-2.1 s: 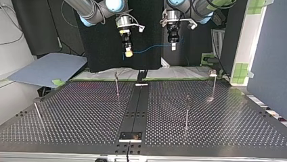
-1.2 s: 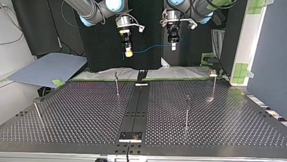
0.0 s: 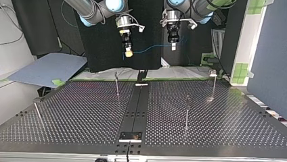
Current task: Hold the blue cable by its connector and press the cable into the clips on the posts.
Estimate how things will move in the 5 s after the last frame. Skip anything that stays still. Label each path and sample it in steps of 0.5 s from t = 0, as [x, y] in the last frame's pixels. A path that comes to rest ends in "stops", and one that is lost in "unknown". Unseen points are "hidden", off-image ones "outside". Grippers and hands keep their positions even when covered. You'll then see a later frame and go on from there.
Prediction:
robot's right gripper: [129, 53] [129, 53] [129, 53] [129, 53] [129, 53] [129, 53] [129, 53] [130, 53] [130, 53] [136, 46] [132, 44]

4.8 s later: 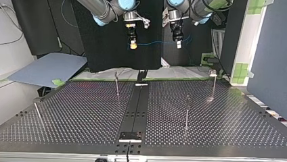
blue cable: [170, 43] [170, 47] [170, 52] [170, 56] [173, 58] [177, 59] [182, 64] [187, 71] [189, 77] [191, 83] [192, 87]
robot's left gripper: [179, 47] [178, 50] [177, 57] [177, 62] [179, 62] [186, 64] [190, 70] [198, 77] [200, 83] [203, 88] [204, 92]
robot's right gripper: [134, 44] [129, 46] [134, 55] [135, 62] [137, 65] [140, 70] [143, 74] [143, 79] [145, 84] [146, 91] [146, 95]

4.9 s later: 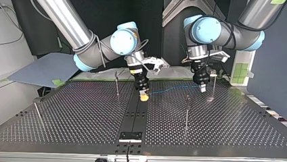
blue cable: [192, 87] [192, 90] [191, 92] [191, 93] [190, 95] [189, 95] [189, 97] [188, 101] [189, 101] stops
robot's left gripper: [203, 91] [203, 96] [203, 98] [200, 98] [200, 103] [199, 106] [202, 112] [204, 114] [209, 116] [209, 116] [211, 111]
robot's right gripper: [146, 94] [147, 98] [147, 100] [147, 101] [146, 103] [144, 103] [143, 106] [139, 113] [140, 112] stops

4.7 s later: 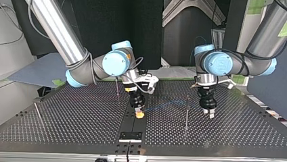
robot's left gripper: [209, 115] [211, 109] [195, 92] [192, 86] [190, 88] [190, 89] [191, 91] [182, 91] [181, 91] [179, 100] [178, 106]
robot's right gripper: [141, 111] [141, 111] [140, 110] [140, 110] [141, 109] [140, 109] [139, 110] [136, 111] stops

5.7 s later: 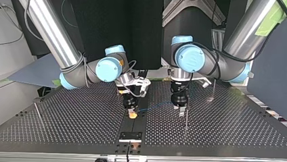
blue cable: [184, 100] [184, 100] [184, 100] [182, 100] [180, 99] [178, 98] [176, 96] [174, 94] [173, 93] [172, 90] [171, 88]
robot's left gripper: [179, 112] [178, 111] [177, 111] [172, 113] [166, 106] [152, 95] [145, 88] [141, 83] [141, 78] [139, 73] [136, 73]
robot's right gripper: [134, 111] [135, 111] [135, 111] [131, 107] [122, 98] [119, 91] [118, 88] [115, 83] [111, 74] [110, 73] [109, 70]

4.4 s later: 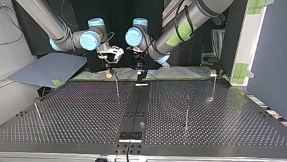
blue cable: [172, 91] [172, 89] [171, 87] [170, 84] [169, 81] [169, 81] [169, 83] [167, 84] [168, 85] [168, 87] [168, 90]
robot's left gripper: [139, 73] [136, 74] [136, 70] [134, 66] [130, 61] [125, 65] [122, 68] [120, 69] [121, 71] [122, 74] [123, 78]
robot's right gripper: [111, 73] [110, 72] [107, 69] [103, 68] [103, 67] [103, 67] [100, 67] [100, 68] [99, 71] [98, 73] [98, 75]

